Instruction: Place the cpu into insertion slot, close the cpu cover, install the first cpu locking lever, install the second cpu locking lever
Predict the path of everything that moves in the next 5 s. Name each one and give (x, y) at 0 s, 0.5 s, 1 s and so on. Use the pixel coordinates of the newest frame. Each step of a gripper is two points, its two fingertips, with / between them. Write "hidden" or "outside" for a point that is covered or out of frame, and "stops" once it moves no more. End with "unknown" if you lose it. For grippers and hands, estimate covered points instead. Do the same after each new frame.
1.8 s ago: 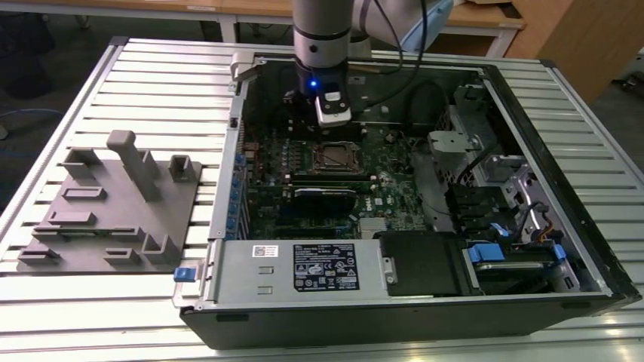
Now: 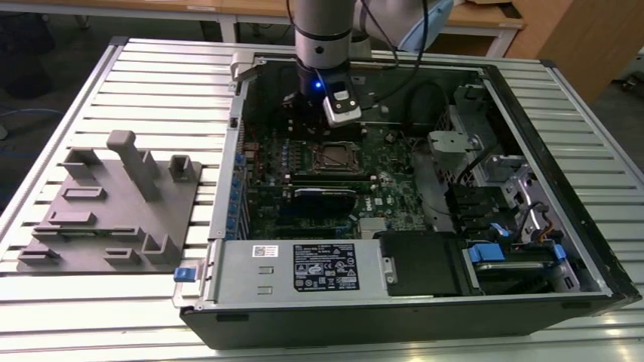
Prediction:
gripper: (320, 146)/(320, 146) (324, 146)/(324, 146) (328, 147)/(328, 147) (330, 147)/(330, 147) (333, 147)/(333, 147) stops

